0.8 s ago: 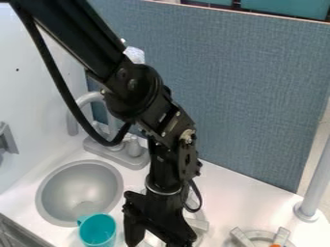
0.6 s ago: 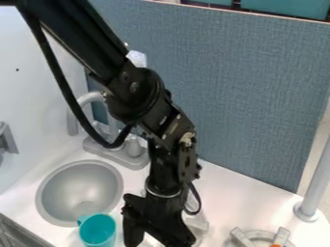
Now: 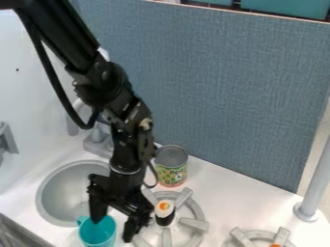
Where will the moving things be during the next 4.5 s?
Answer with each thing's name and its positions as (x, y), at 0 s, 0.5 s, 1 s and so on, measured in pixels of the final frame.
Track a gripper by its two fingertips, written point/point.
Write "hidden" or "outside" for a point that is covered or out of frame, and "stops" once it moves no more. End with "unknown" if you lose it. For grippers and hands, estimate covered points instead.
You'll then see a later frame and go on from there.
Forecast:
teal plastic cup: (97, 233) (97, 233) (97, 233) (96, 233) (104, 238) (113, 242) hidden hidden hidden hidden
black robot gripper: (96, 223)/(126, 242) (89, 229)/(116, 245) (90, 238)/(116, 245) (94, 243)/(111, 245) outside outside outside outside outside outside

